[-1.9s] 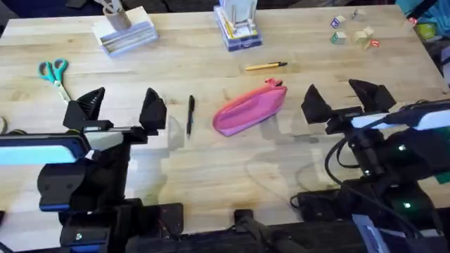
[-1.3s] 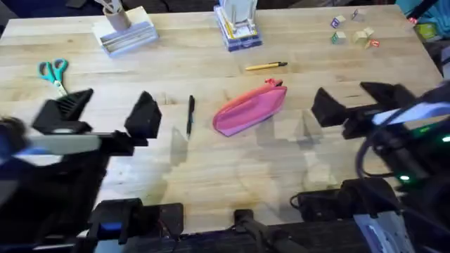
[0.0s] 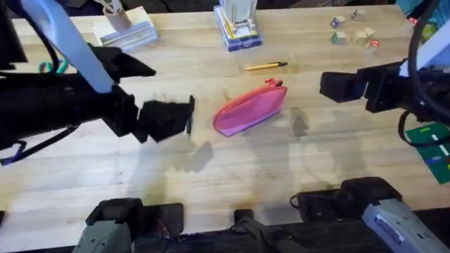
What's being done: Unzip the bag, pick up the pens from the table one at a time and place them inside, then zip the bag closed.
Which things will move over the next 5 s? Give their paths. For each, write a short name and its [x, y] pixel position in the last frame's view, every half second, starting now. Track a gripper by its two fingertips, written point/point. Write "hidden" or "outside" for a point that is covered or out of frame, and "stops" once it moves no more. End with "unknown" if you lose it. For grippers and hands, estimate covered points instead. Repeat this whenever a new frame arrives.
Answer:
robot's left gripper: [155, 69]/[189, 97] [188, 75]/[206, 111] [217, 92]/[224, 124] [219, 95]/[225, 123] [219, 93]/[226, 121] [224, 102]/[229, 127] [227, 113]/[227, 113] stops
robot's right gripper: [325, 74]/[365, 68] [325, 74]/[365, 68] [325, 74]/[365, 68] [325, 74]/[365, 68] [325, 74]/[365, 68] [325, 74]/[365, 68] [325, 74]/[365, 68] [309, 75]/[344, 69] [258, 66]/[286, 56] [256, 75]/[282, 66] [253, 84]/[278, 77]

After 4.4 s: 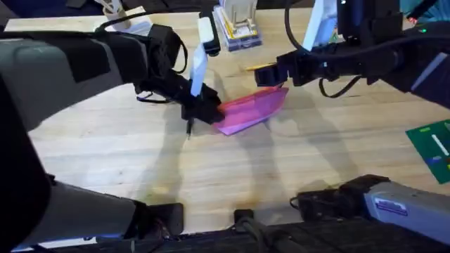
robot's left gripper: [227, 113]/[227, 113] [227, 113]/[227, 113] [227, 113]/[227, 113] [227, 113]/[227, 113] [227, 113]/[228, 113] [227, 112]/[227, 113] [227, 111]/[227, 111] [227, 109]/[227, 109] [228, 96]/[232, 122] [207, 65]/[218, 97] [175, 47]/[194, 83]
robot's right gripper: [256, 75]/[283, 66] [253, 84]/[278, 76] [260, 85]/[273, 81] [266, 84]/[267, 84] [262, 71]/[262, 71] [234, 83]/[235, 83] [215, 96]/[216, 96] [211, 103]/[236, 87] [242, 97]/[266, 77] [261, 98]/[280, 62] [275, 98]/[269, 51]

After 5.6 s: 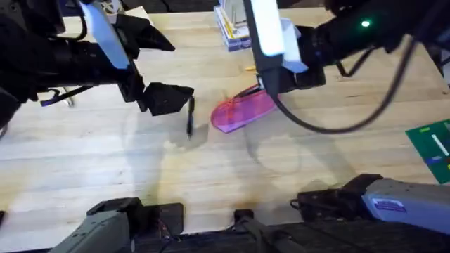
robot's right gripper: [263, 82]/[263, 81] [255, 89]/[255, 89] [252, 97]/[252, 97] [252, 108]/[249, 97] [255, 117]/[245, 88] [256, 106]/[247, 72] [278, 62]/[289, 26] [277, 53]/[290, 25] [268, 67]/[279, 45] [267, 72]/[276, 51] [267, 75]/[277, 55]

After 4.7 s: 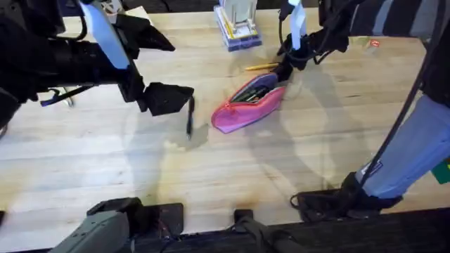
yellow pen: [266, 66] [266, 66] [270, 63] [275, 57] [288, 45] hidden [280, 144] [277, 148] stops
robot's right gripper: [267, 74]/[276, 54] [268, 73]/[275, 59] [271, 64]/[271, 64] [278, 57]/[278, 57] [296, 42]/[296, 42] [306, 57]/[306, 57] [303, 73]/[303, 73] [296, 104]/[296, 58] [303, 127]/[306, 73] [305, 136]/[324, 93] [296, 129]/[319, 97]

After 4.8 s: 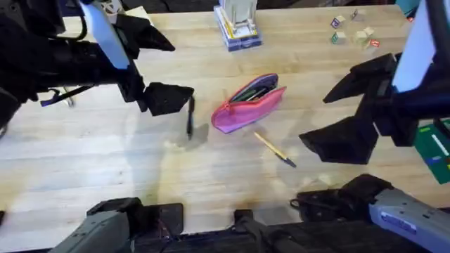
robot's right gripper: [300, 133]/[323, 99] [283, 129]/[307, 104] [264, 143]/[286, 122] [256, 151]/[276, 128] [256, 151]/[276, 130] [256, 153]/[272, 130] [264, 141]/[264, 141] [273, 114]/[273, 114] [269, 83]/[269, 82] [253, 91]/[253, 91] [245, 100]/[245, 100]

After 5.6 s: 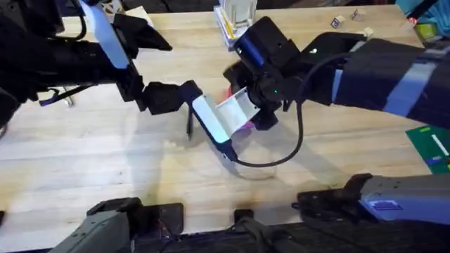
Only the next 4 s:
black pen: [191, 117] [191, 117] [191, 117] [191, 117] [191, 117] [191, 117] [189, 116] [182, 115] [193, 89]
robot's left gripper: [172, 46]/[192, 83] [172, 46]/[192, 83] [170, 47]/[190, 84] [168, 64]/[197, 87] [153, 75]/[190, 79] [168, 95]/[201, 100] [175, 105]/[203, 109] [189, 105]/[189, 105] [200, 77]/[200, 77]
robot's right gripper: [247, 116]/[232, 90] [249, 111]/[235, 78] [257, 105]/[261, 62] [265, 95]/[293, 54] [266, 93]/[297, 55] [265, 93]/[297, 55] [265, 93]/[297, 55] [265, 93]/[297, 55] [276, 93]/[311, 54]

